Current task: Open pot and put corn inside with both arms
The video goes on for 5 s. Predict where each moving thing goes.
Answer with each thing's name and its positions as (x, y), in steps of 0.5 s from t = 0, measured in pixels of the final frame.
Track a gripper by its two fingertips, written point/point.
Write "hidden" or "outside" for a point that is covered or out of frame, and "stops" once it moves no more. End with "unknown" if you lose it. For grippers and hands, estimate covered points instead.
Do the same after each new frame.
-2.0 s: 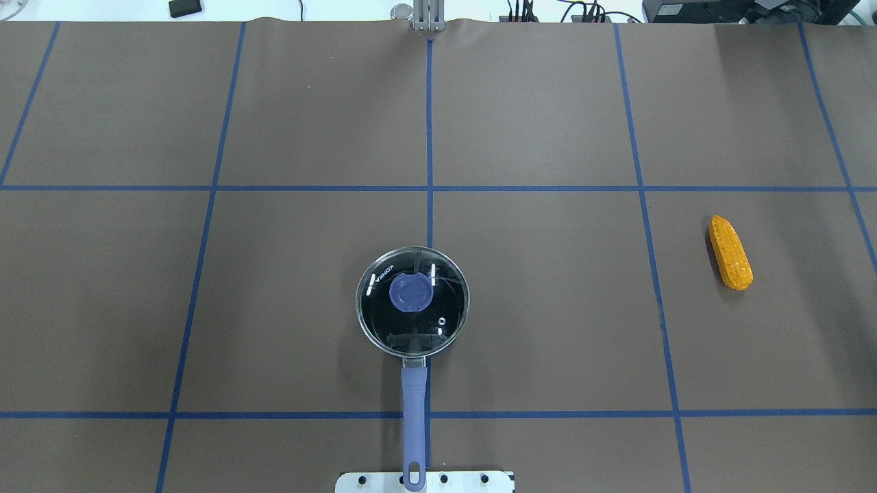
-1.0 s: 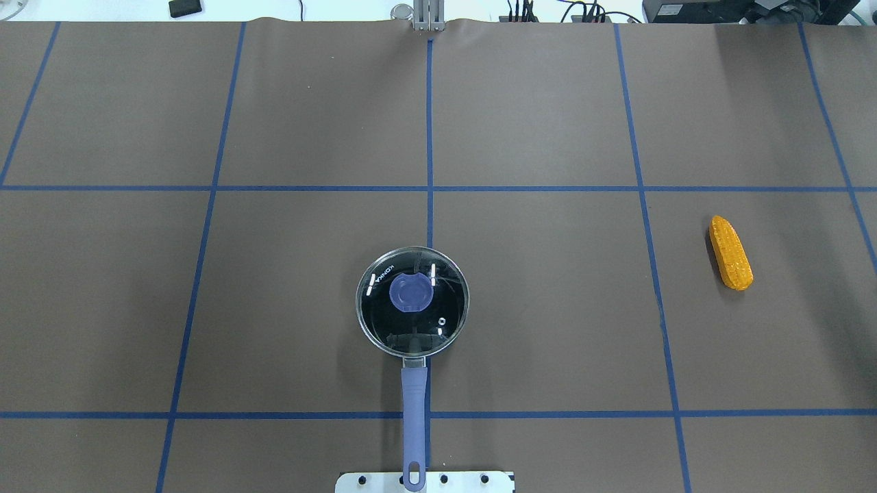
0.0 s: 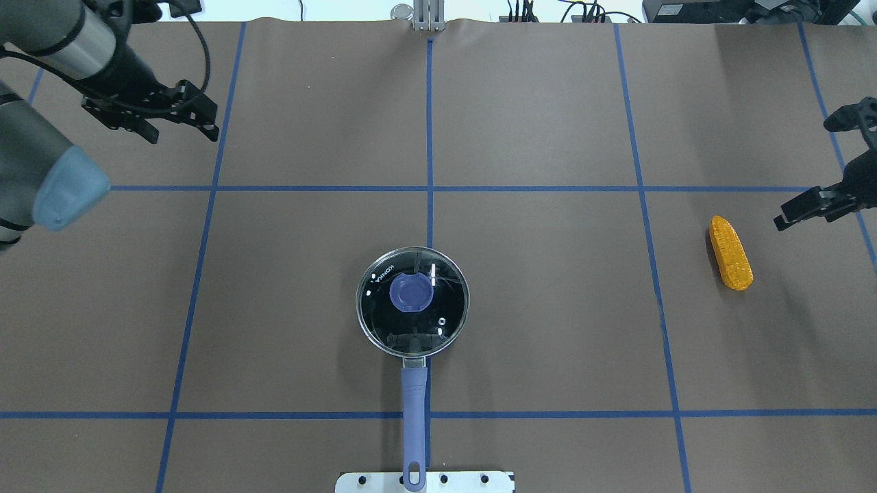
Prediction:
yellow corn cob: (730, 253) (730, 253) (730, 253) (730, 253) (726, 254) (726, 253) (717, 239) (674, 208) (627, 207) (604, 211) (582, 224)
robot's left gripper: (158, 137)/(213, 136) (225, 153)/(283, 152) (235, 159)/(293, 157) (237, 158)/(295, 156) (237, 157)/(295, 156) (237, 156)/(296, 155) (258, 165)/(318, 163) (309, 219)/(371, 221) (350, 262)/(410, 266) (378, 278)/(437, 282) (383, 279)/(437, 283)
robot's right gripper: (780, 225)/(825, 216) (720, 246)/(766, 239) (709, 261)/(753, 251) (711, 266)/(749, 255) (710, 268)/(738, 259) (715, 265)/(734, 259) (706, 252)/(724, 246) (662, 221)/(682, 215) (613, 218)/(634, 213) (589, 224)/(610, 220) (584, 227)/(605, 224)

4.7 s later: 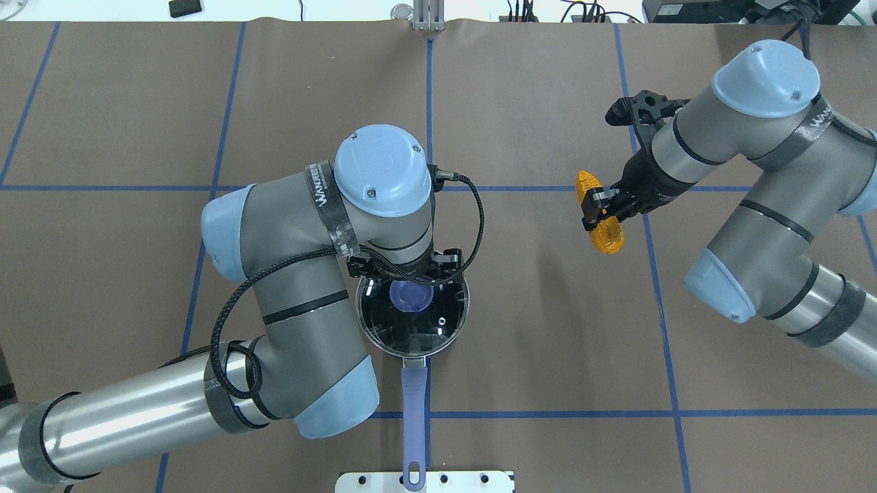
glass lid with blue knob: (412, 300) (409, 295) (405, 290) (367, 255) (310, 218) (252, 208) (184, 210) (159, 211) (147, 212) stops
yellow corn cob: (599, 212) (575, 230) (550, 247) (491, 280) (432, 316) (396, 315) (425, 307) stops
robot's left gripper: (380, 278)/(439, 282) (387, 281)/(432, 284) (388, 274)/(429, 277) (340, 227)/(382, 230) (281, 186)/(322, 192) (229, 181)/(267, 191) (158, 186)/(193, 197) (121, 183)/(152, 195) (116, 186)/(145, 198) (116, 188)/(147, 199) (110, 174)/(153, 191)
robot's right gripper: (586, 226)/(607, 222) (582, 229)/(603, 226) (549, 257)/(571, 252) (476, 293)/(500, 289) (413, 331)/(440, 324) (387, 339)/(443, 323) (393, 311)/(449, 297) (408, 281)/(464, 269) (421, 268)/(475, 256) (434, 267)/(487, 254) (451, 253)/(504, 241)

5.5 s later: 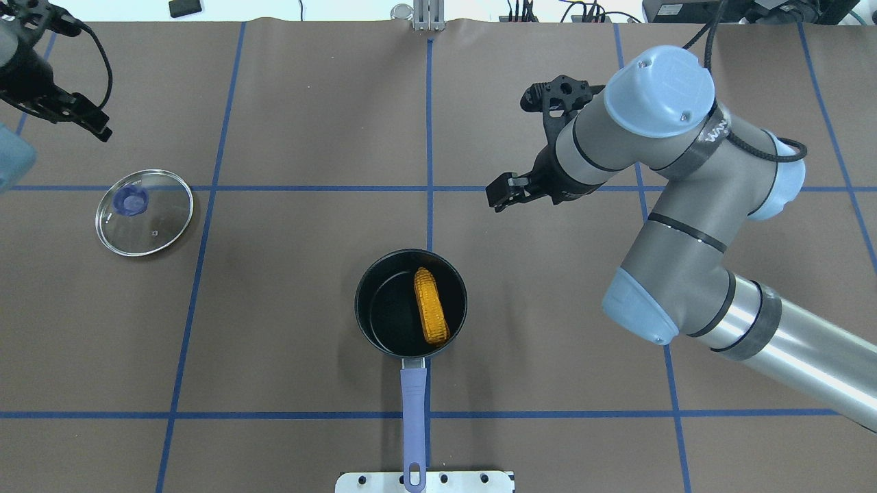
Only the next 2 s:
robot's left gripper: (56, 118)/(103, 136) outside/(13, 137) outside outside outside
robot's right gripper: (498, 206)/(551, 199) (573, 133)/(628, 130) (685, 99)/(744, 95) (857, 145)/outside outside

